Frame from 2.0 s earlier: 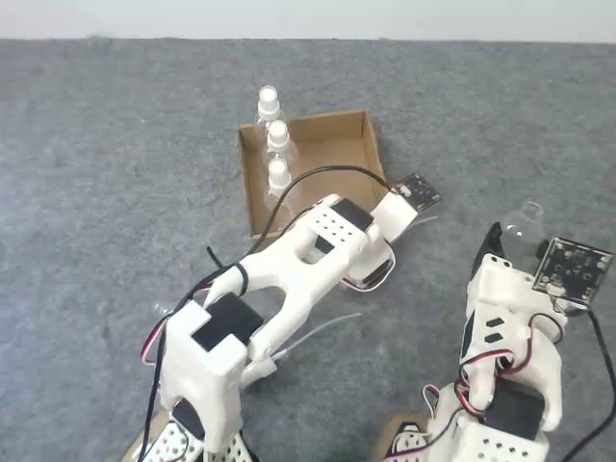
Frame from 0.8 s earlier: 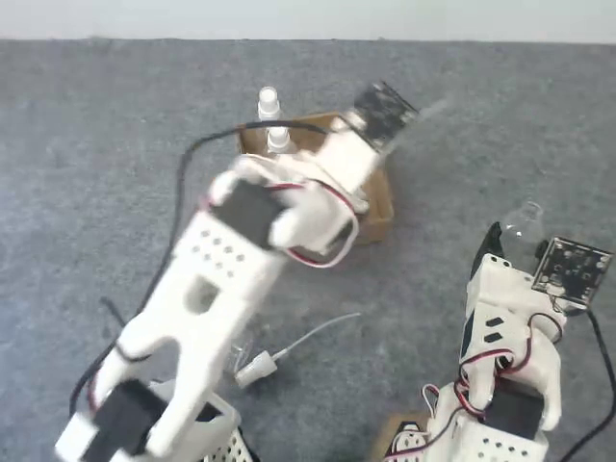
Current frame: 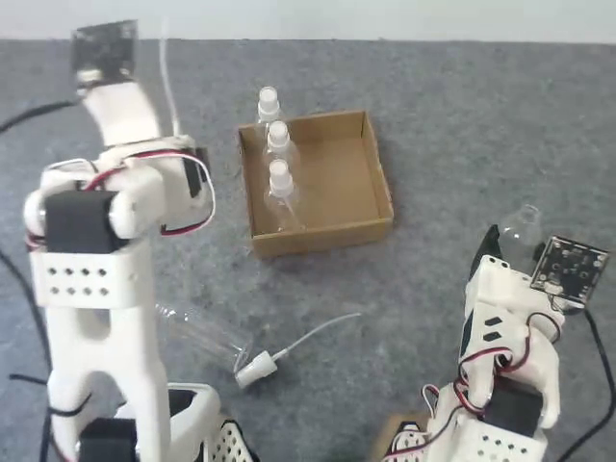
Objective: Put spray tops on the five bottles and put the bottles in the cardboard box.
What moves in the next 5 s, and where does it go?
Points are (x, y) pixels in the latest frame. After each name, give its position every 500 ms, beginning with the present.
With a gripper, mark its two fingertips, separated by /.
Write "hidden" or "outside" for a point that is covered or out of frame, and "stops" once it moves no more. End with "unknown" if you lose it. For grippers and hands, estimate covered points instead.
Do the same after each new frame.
white spray top with tube: (176, 154) (114, 177) hidden hidden hidden (155, 281) stops
left gripper: (165, 181)/(188, 179) (115, 206)/(136, 193) (122, 240)/(134, 225) (128, 274)/(133, 256) (131, 290)/(133, 263) (133, 295)/(136, 258) (127, 291)/(141, 259) (113, 278)/(149, 264) (111, 265)/(150, 275) (137, 258)/(165, 290) (154, 259)/(170, 291)

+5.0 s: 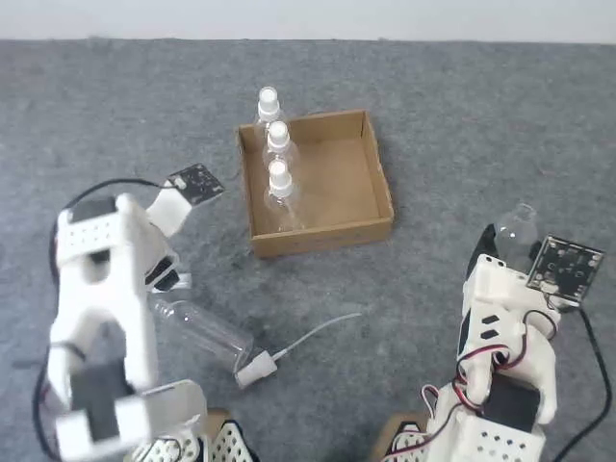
white spray top with tube: (154, 282) (159, 282) (155, 269) (142, 253) (123, 257) (123, 257) (125, 257) (130, 257) (123, 254) (104, 229) (109, 226)
clear plastic bottle: (514, 243) (514, 243) (514, 243) (514, 243) (514, 243) (514, 243) (514, 242) (513, 242) (513, 242) (506, 240) (500, 239)
left gripper: (154, 259)/(170, 291) (162, 264)/(175, 294) (157, 256)/(169, 282) (140, 220)/(154, 244) (115, 213)/(132, 241) (120, 229)/(133, 261) (129, 242)/(139, 275) (141, 246)/(150, 275) (135, 243)/(145, 267) (116, 215)/(134, 238) (119, 206)/(141, 222)
right gripper: (492, 223)/(539, 241) (492, 223)/(539, 241) (492, 223)/(539, 241) (492, 223)/(539, 241) (492, 223)/(539, 241) (492, 223)/(539, 241) (492, 223)/(539, 240) (491, 222)/(537, 240) (491, 222)/(537, 240) (484, 222)/(530, 237) (478, 221)/(525, 235)

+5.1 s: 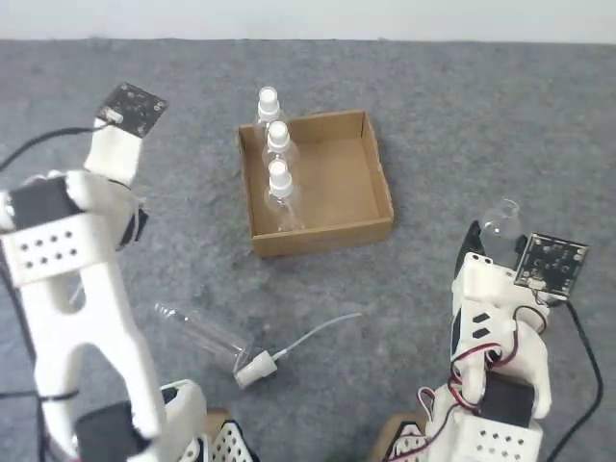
white spray top with tube: (112, 227) (123, 222) (140, 213) (151, 205) (172, 197) (197, 181) (197, 161) (195, 146) (205, 153) (216, 160) (224, 172)
clear plastic bottle: (500, 239) (479, 237) (471, 236) (463, 235) (431, 236) (397, 244) (350, 264) (310, 282) (308, 279) stops
left gripper: (120, 205)/(143, 219) (129, 200)/(153, 206) (135, 189)/(162, 187) (131, 182)/(161, 172) (147, 175)/(177, 162) (175, 152)/(206, 141) (173, 130)/(206, 119) (169, 116)/(203, 103) (181, 124)/(213, 112) (193, 132)/(223, 120) (204, 144)/(234, 133)
right gripper: (476, 220)/(524, 235) (455, 219)/(503, 229) (447, 218)/(495, 227) (438, 218)/(486, 225) (405, 223)/(453, 223) (366, 233)/(414, 222) (318, 261)/(360, 238) (277, 287)/(313, 254) (275, 285)/(312, 251) stops

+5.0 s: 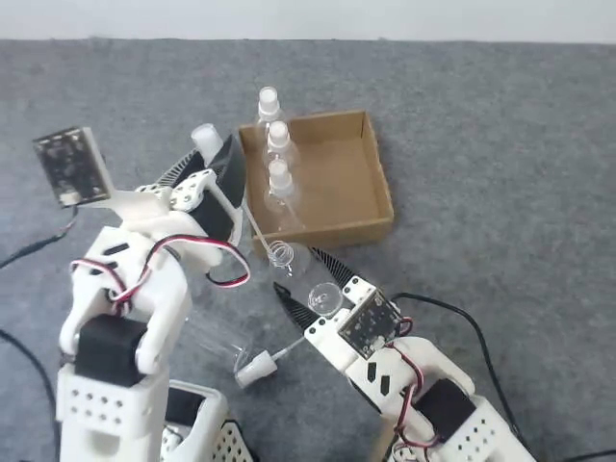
white spray top with tube: (224, 172) (256, 188) (272, 212) (284, 222) (296, 232) (305, 239) (306, 240) (311, 234) (310, 229) (298, 237) (285, 248)
clear plastic bottle: (305, 276) (306, 280) (306, 280) (310, 279) (314, 279) (322, 277) (326, 276) (327, 271) (326, 270) (317, 276) (306, 285)
left gripper: (204, 144)/(234, 133) (236, 163)/(267, 154) (256, 187)/(284, 181) (269, 195)/(297, 193) (282, 204)/(311, 205) (293, 210)/(321, 215) (293, 211)/(324, 215) (297, 216)/(339, 227) (267, 214)/(323, 232) (232, 205)/(292, 216) (199, 194)/(260, 196)
right gripper: (273, 282)/(310, 247) (273, 285)/(309, 250) (274, 285)/(309, 251) (280, 284)/(315, 247) (286, 283)/(321, 244) (292, 284)/(324, 244) (296, 281)/(328, 242) (301, 275)/(334, 239) (301, 274)/(335, 238) (289, 279)/(324, 244) (274, 284)/(311, 251)

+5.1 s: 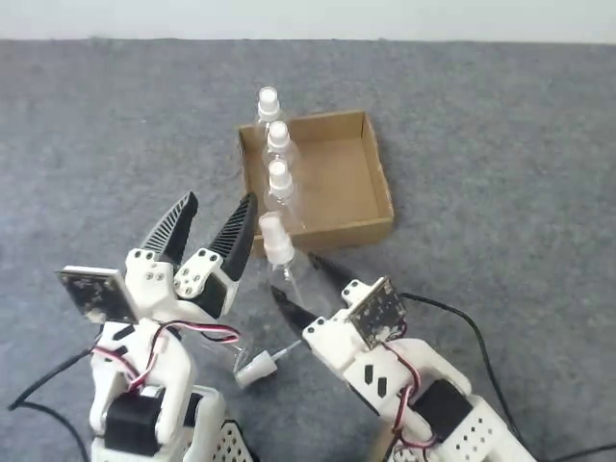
white spray top with tube: (282, 250) (276, 255) (270, 259) (266, 264) (262, 266) (258, 264) (270, 263) (279, 262) (281, 263) (282, 270) (307, 261)
clear plastic bottle: (303, 287) (298, 291) (296, 288) (289, 290) (282, 290) (279, 287) (278, 276) (279, 268) (282, 267) (285, 276) (312, 274)
left gripper: (192, 192)/(253, 192) (198, 193)/(257, 195) (168, 190)/(226, 181) (178, 195)/(236, 189) (182, 200)/(239, 195) (177, 203)/(234, 196) (200, 208)/(258, 210) (211, 211)/(269, 217) (213, 212)/(271, 218) (213, 214)/(271, 221) (193, 220)/(249, 221)
right gripper: (270, 285)/(308, 252) (263, 290)/(301, 256) (263, 291)/(298, 254) (254, 294)/(289, 254) (247, 295)/(282, 254) (246, 295)/(282, 253) (254, 285)/(290, 246) (259, 280)/(295, 242) (259, 281)/(295, 242) (261, 287)/(297, 249) (285, 278)/(323, 246)

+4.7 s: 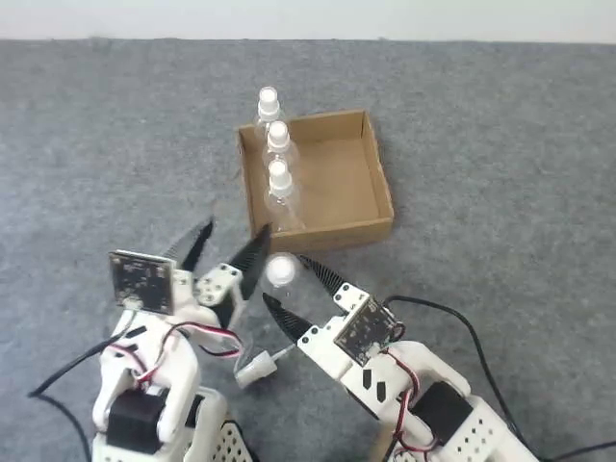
white spray top with tube: (282, 273) (323, 253) (364, 233) (375, 204) (366, 168) (357, 133) (341, 116) (328, 101) (319, 98) (326, 101) (338, 100)
clear plastic bottle: (287, 282) (328, 269) (369, 256) (381, 229) (372, 193) (363, 158) (347, 140) (334, 125) (325, 120) (329, 123) (338, 123)
left gripper: (213, 216)/(270, 222) (180, 222)/(234, 220) (147, 229)/(198, 218) (134, 232)/(184, 218) stops
right gripper: (263, 292)/(297, 254) (300, 270)/(341, 240) (337, 248)/(384, 226) (347, 218)/(397, 200) (341, 184)/(389, 165) (334, 149)/(381, 131) (324, 141)/(368, 124) (315, 129)/(356, 115) (309, 124)/(348, 111) (312, 122)/(351, 114) (320, 120)/(359, 116)

